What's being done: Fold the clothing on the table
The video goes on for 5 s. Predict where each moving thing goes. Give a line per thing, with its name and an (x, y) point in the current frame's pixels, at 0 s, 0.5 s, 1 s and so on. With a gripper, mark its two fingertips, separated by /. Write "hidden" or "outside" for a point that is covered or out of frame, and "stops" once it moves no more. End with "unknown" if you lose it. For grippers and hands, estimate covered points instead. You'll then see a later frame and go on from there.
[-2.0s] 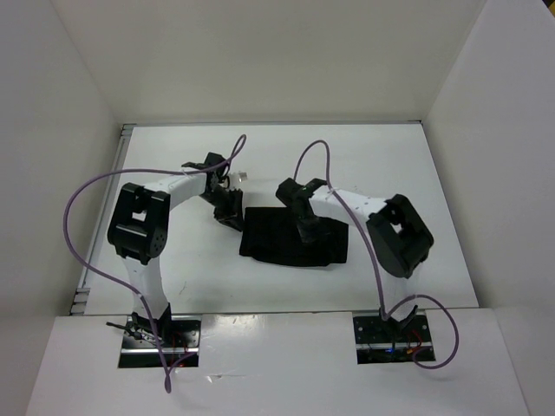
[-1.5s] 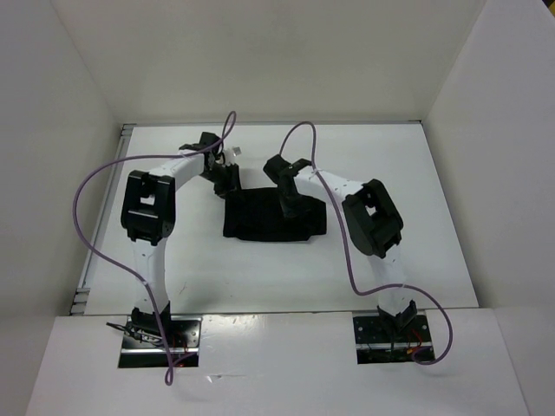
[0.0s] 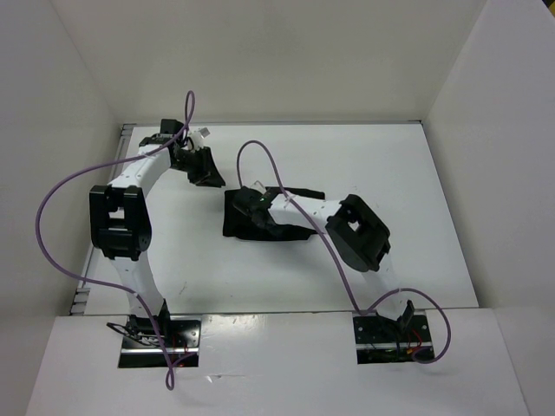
black garment: (273, 214) (273, 216) (273, 218) (273, 223) stops
robot's left gripper: (222, 185)/(225, 184) (219, 187)/(222, 186) (219, 187)/(222, 186) (223, 186)/(227, 184) (252, 196)/(255, 196) (257, 201)/(260, 200) (264, 205)/(267, 204) (279, 229)/(282, 228) (276, 241)/(279, 241) (268, 232)/(272, 232) (263, 249)/(267, 249)
robot's right gripper: (287, 227)/(291, 222) (285, 221)/(285, 221) (285, 236)/(285, 236) (296, 222)/(307, 218) (318, 210)/(332, 213) (314, 215)/(328, 219) (316, 221)/(329, 225) (315, 228)/(315, 228) stops

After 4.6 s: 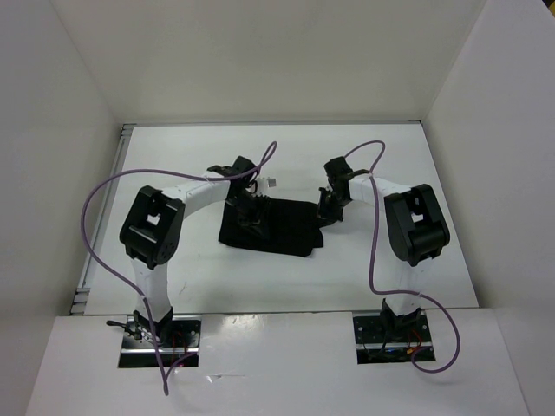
black garment: (270, 225) (271, 226) (269, 223) (267, 219) (265, 216) (262, 216) (259, 218) (257, 219) stops
robot's left gripper: (265, 237)/(269, 237) (264, 249)/(268, 249) (275, 244)/(279, 244) (246, 198)/(252, 197) (218, 217)/(224, 216) (230, 222)/(236, 220) (233, 222)/(238, 221) (232, 222)/(237, 221) (221, 189)/(224, 189) (267, 211)/(267, 211) (257, 214)/(257, 214)
robot's right gripper: (317, 226)/(317, 226) (315, 221)/(315, 221) (294, 201)/(294, 201) (289, 199)/(289, 199) (288, 195)/(288, 195) (270, 197)/(270, 197) (246, 211)/(246, 211) (235, 216)/(239, 217) (239, 196)/(239, 196) (279, 192)/(279, 192) (278, 204)/(278, 204)

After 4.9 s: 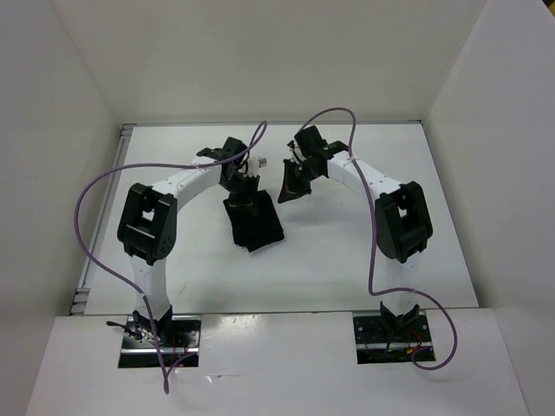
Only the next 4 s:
robot's left gripper: (257, 217)/(257, 217) (224, 201)/(224, 201) (230, 202)/(230, 202) (230, 206)/(230, 206) (216, 193)/(217, 193) (239, 196)/(240, 196) (230, 209)/(231, 209) (223, 212)/(228, 211) (206, 193)/(218, 191)
robot's right gripper: (279, 202)/(279, 202) (270, 212)/(270, 212) (266, 222)/(267, 222) (240, 232)/(241, 232) (229, 239)/(229, 239) (259, 184)/(260, 184) (283, 191)/(284, 191) (286, 187)/(290, 188) (298, 187)/(317, 189)

